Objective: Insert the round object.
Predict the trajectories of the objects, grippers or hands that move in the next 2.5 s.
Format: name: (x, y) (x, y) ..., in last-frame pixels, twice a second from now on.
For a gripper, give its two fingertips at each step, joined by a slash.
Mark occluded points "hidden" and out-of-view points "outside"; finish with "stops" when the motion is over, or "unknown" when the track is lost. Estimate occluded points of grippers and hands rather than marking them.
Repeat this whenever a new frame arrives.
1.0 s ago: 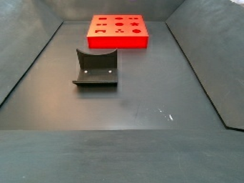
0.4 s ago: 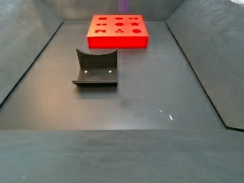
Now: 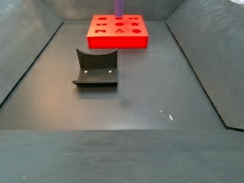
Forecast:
purple cylindrical peg: (119, 8) (119, 11) (120, 12) (118, 13) stops
robot gripper: outside outside outside (112, 2)/(122, 1) (112, 6)/(123, 5) (112, 7)/(123, 6)

